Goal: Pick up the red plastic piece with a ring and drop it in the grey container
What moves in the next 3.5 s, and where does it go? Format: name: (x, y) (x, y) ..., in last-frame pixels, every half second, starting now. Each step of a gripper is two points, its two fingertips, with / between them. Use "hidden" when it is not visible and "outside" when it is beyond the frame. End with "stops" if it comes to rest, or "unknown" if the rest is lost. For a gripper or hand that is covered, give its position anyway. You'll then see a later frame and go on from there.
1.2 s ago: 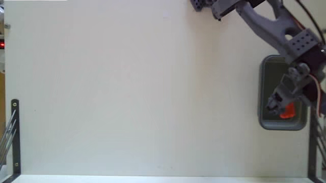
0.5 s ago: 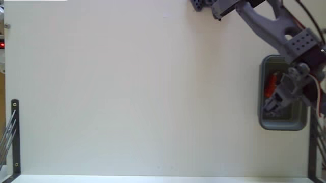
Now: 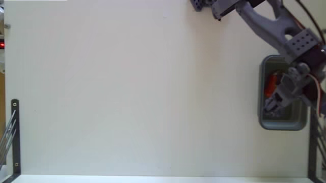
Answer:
gripper: (303, 98)/(273, 59) (303, 98)/(273, 59) (303, 98)/(273, 59) (289, 99)/(263, 58) (268, 97)/(250, 54) (247, 90)/(236, 46) (231, 82)/(227, 39) (222, 77)/(222, 35)

